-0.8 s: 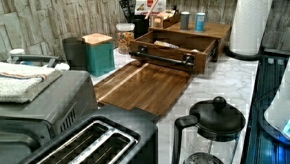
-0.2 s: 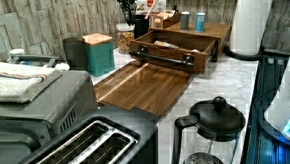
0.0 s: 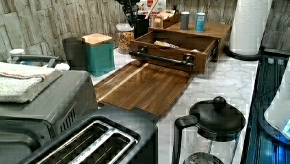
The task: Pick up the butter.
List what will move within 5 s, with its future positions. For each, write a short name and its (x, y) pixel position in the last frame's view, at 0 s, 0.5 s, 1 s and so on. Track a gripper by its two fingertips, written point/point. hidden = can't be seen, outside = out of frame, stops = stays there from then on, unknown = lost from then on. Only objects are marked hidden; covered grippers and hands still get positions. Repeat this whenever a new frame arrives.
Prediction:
black robot gripper: (131, 26)/(136, 25) (136, 21)/(141, 22) (149, 16)/(153, 18) (167, 17)/(179, 20) (168, 26)/(181, 30) (174, 36)/(186, 41) (181, 45)/(195, 50) (182, 48)/(196, 54) (181, 49)/(195, 54) (182, 50)/(194, 54) (184, 51)/(191, 53)

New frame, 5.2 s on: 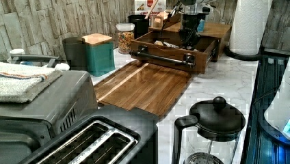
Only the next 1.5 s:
small white butter packet: (187, 51) (187, 43) (187, 34) (187, 26)
black robot gripper: (185, 51)/(189, 53) (186, 42)/(190, 44) (187, 33)/(192, 35) (189, 24)/(193, 27)

